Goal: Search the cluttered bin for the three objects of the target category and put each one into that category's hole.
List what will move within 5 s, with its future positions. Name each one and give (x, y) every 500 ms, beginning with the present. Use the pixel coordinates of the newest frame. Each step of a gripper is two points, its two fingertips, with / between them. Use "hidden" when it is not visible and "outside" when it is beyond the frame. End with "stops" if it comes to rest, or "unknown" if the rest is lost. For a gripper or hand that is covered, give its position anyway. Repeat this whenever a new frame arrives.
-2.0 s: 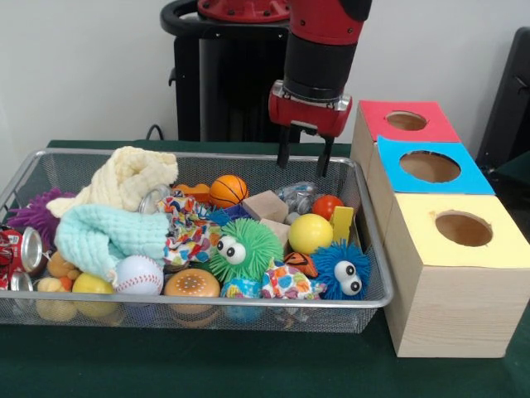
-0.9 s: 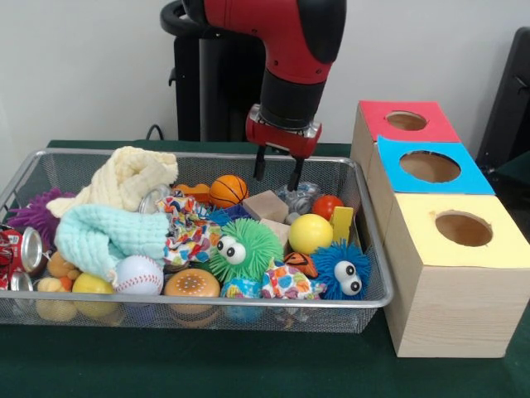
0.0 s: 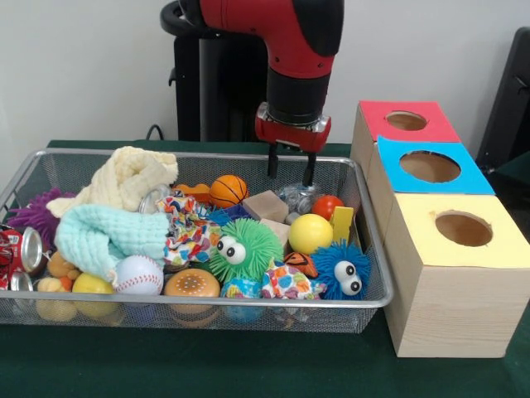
crushed clear plastic bottle: (297, 197) (297, 197) (297, 197) (296, 196) (296, 194) (294, 190) (288, 174) (287, 155) (284, 153) (277, 168) (288, 170)
gripper: (298, 182)/(273, 176) (306, 183)/(280, 178) (306, 197)/(281, 192) (300, 204)/(275, 199) (299, 213)/(276, 208) (298, 216)/(276, 211) (287, 202)/(287, 202) (289, 171)/(289, 171) (282, 168)/(282, 168) (273, 191)/(273, 191) (284, 191)/(284, 191)

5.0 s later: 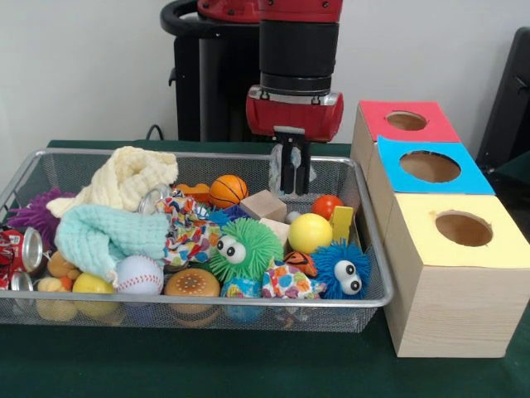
crushed clear plastic bottle: (290, 170) (304, 170) (332, 154) (373, 138) (410, 133) (413, 149) (397, 162) (399, 163) (408, 160) (424, 164) (435, 174)
gripper: (290, 191)/(290, 191) (309, 188)/(309, 188) (337, 173)/(337, 173) (388, 152)/(388, 152) (435, 145)/(435, 145) (432, 161)/(432, 161) (409, 179)/(409, 179) (410, 178)/(410, 178) (432, 170)/(432, 170) stops

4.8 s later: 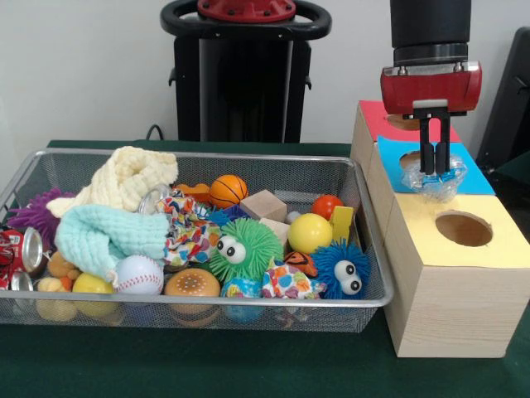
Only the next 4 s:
crushed clear plastic bottle: (434, 176) (437, 170) (442, 163) (439, 162) (437, 162) hidden hidden hidden hidden
gripper: (429, 171)/(429, 171) (440, 168)/(440, 168) (443, 166)/(443, 166) (436, 164)/(436, 164) (407, 165)/(407, 165) (387, 167)/(387, 167) (389, 153)/(389, 153) (393, 124)/(393, 124) (382, 115)/(382, 115)

